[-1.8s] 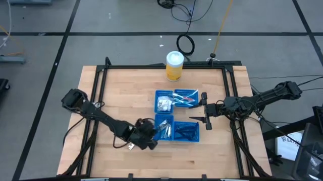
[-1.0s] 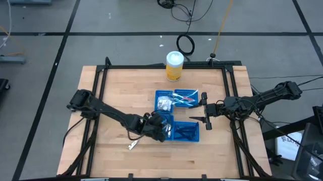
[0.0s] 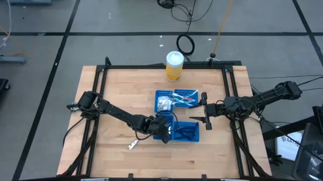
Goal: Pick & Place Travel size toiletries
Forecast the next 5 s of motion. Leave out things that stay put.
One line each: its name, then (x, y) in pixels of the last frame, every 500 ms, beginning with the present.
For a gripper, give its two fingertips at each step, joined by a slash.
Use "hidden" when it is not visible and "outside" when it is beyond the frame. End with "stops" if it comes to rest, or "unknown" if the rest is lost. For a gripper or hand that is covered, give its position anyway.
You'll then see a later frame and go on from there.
small white toothpaste tube: (133, 144) (133, 144) (133, 144) hidden hidden hidden hidden hidden hidden hidden (166, 128)
robot's left gripper: (167, 129)/(167, 129) (165, 127)/(169, 132) (152, 132)/(155, 137) (137, 143)/(141, 147) (135, 140)/(138, 143) (131, 138)/(135, 142) (137, 140)/(140, 144) (138, 141)/(141, 144) (145, 139)/(146, 140) (161, 134)/(162, 135) (168, 123)/(170, 125)

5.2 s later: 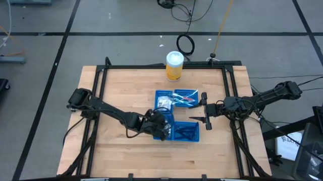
robot's left gripper: (167, 122)/(168, 123) (165, 120)/(168, 124) (163, 129)/(165, 135) (160, 124)/(159, 132) (160, 121)/(160, 129) (141, 112)/(141, 118) (128, 108)/(127, 114) stops
robot's right gripper: (189, 116)/(188, 108) (189, 117)/(188, 109) (189, 117)/(188, 109) (189, 117)/(188, 109) (189, 117)/(188, 109) (189, 117)/(188, 109) (189, 116)/(189, 108) (202, 106)/(202, 99) (210, 105)/(209, 98) (207, 108)/(207, 101) (205, 112)/(204, 105)

